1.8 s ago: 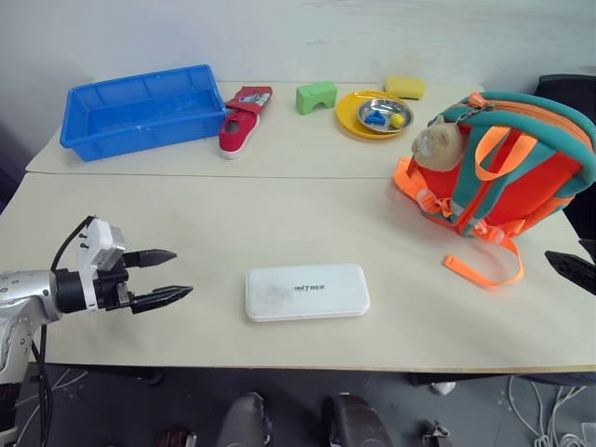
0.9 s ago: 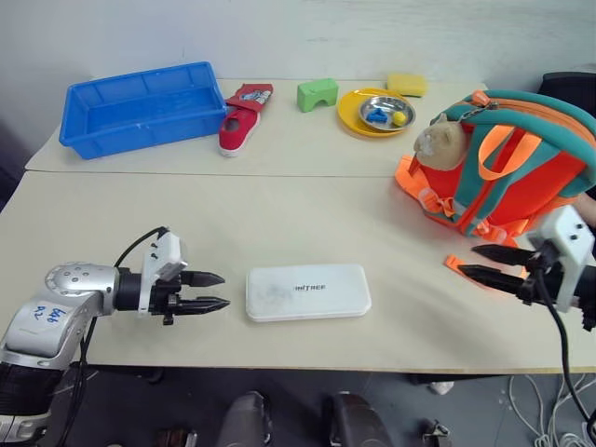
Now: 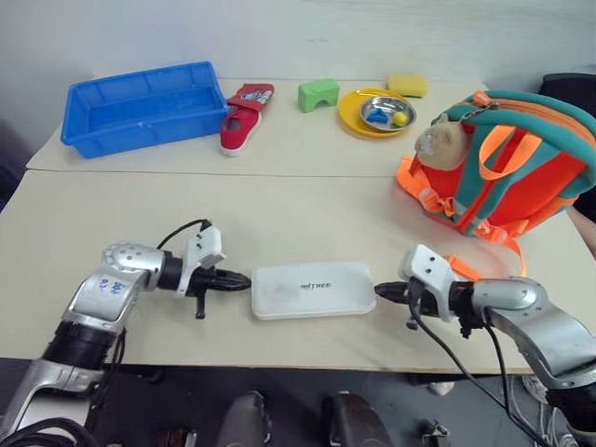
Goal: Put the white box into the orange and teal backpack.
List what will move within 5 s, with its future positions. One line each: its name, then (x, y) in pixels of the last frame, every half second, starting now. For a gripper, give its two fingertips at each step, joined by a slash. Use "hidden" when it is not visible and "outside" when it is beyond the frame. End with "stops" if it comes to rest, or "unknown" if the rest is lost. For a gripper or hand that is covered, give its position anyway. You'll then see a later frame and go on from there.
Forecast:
white box: (314, 291) (315, 288) (317, 287) (321, 283) (322, 278) (331, 281) (325, 282) (319, 284) (318, 284) (320, 282) (323, 281)
left gripper: (251, 283)/(251, 285) (240, 264)/(246, 273) (248, 270)/(253, 275) (280, 279)/(290, 277) (298, 274)/(307, 272) (305, 282)/(312, 283) (285, 281)/(292, 281) (265, 279)/(272, 278) (258, 278)/(264, 277) (277, 273)/(283, 272) (296, 269)/(303, 268)
right gripper: (374, 289)/(375, 291) (376, 294)/(377, 296) (377, 296)/(378, 298) (380, 295)/(381, 297) (381, 294)/(382, 297) (382, 303)/(383, 305) (380, 299)/(381, 301) stops

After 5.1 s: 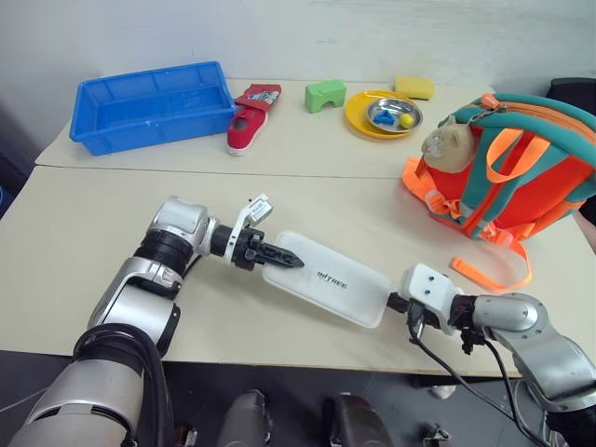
white box: (327, 279) (328, 220) (325, 181) (316, 168) (298, 141) (309, 113) (323, 154) hidden hidden hidden hidden
orange and teal backpack: (505, 165) (505, 165) (504, 164) (501, 161) (485, 177) (450, 226) (456, 236) (453, 228) (448, 223) (453, 227) (454, 224)
beige plush zipper charm: (441, 146) (441, 146) (438, 143) (433, 135) (413, 161) (374, 225) (384, 237) (379, 233) (371, 234) (369, 224) (376, 212)
left gripper: (299, 265)/(304, 264) (290, 218)/(297, 215) (285, 186)/(292, 182) (280, 174)/(286, 170) (265, 152)/(271, 146) (267, 130)/(273, 123) (286, 168)/(291, 167) (354, 183)/(358, 193) (398, 192)/(397, 221) (356, 185)/(351, 233) (379, 189)/(379, 234)
right gripper: (380, 297)/(381, 299) (446, 278)/(469, 264) (479, 236)/(512, 224) (440, 183)/(450, 189) (427, 198)/(435, 205) (435, 259)/(442, 263) (449, 274)/(456, 277) (431, 263)/(438, 267) (415, 257)/(422, 262) (409, 261)/(416, 265) (408, 259)/(415, 263)

